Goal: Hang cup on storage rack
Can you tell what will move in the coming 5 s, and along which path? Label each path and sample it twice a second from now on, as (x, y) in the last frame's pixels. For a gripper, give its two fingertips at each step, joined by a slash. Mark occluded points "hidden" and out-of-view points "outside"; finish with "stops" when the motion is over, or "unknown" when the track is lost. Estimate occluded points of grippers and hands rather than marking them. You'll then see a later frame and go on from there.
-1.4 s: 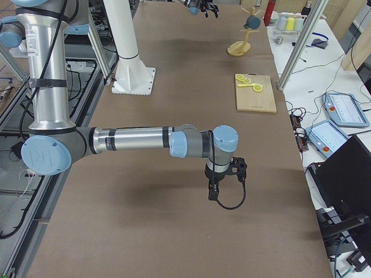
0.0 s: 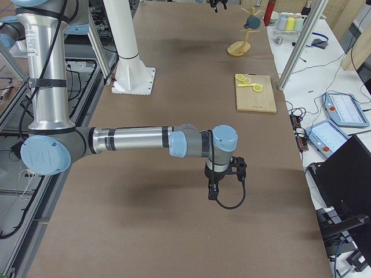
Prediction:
robot's left gripper: (224, 12)/(215, 15) (223, 11)/(216, 15) (222, 9)/(217, 13) (222, 8)/(217, 13) outside/(215, 4) outside stops
robot's right gripper: (210, 178)/(211, 198) (210, 178)/(211, 198) (210, 179)/(211, 198) (210, 179)/(210, 198) (209, 180)/(209, 199) (208, 180)/(209, 199) (208, 180)/(208, 200) (207, 181)/(207, 200) (207, 181)/(207, 200) (205, 182)/(205, 201) (203, 183)/(203, 202)

